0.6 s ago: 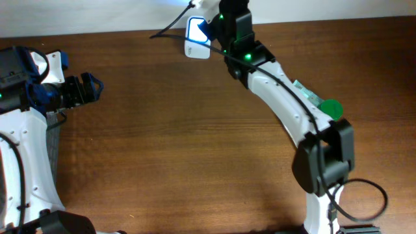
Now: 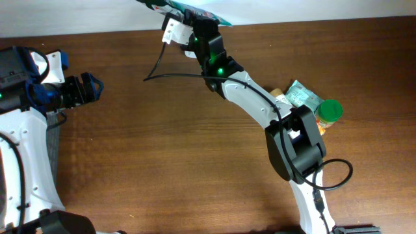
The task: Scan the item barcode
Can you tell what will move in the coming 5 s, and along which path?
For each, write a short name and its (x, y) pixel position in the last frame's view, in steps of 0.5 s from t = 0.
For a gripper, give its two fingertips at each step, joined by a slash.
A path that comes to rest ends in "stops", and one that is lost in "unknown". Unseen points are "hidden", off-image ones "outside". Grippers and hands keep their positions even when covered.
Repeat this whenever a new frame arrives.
green 3M gloves packet: (184, 7) (208, 21) (231, 34) (264, 62) (310, 109) (292, 138) stops
robot's right gripper: (187, 14)/(187, 14) (187, 13)/(187, 13) (194, 15)/(194, 15) (295, 72)/(296, 72) (309, 106)/(325, 111) (324, 85)/(357, 93) (312, 90)/(352, 83) (309, 88)/(349, 81) (330, 76)/(382, 62) (292, 126)/(335, 112) (280, 141)/(315, 128)

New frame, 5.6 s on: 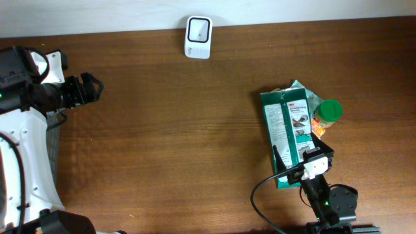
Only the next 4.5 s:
robot's left gripper: (68, 96)/(100, 86) (68, 96)/(100, 86) (70, 88)/(105, 81) (77, 93)/(122, 99) (96, 133)/(139, 140) (101, 145)/(138, 146) (104, 150)/(140, 150) stops

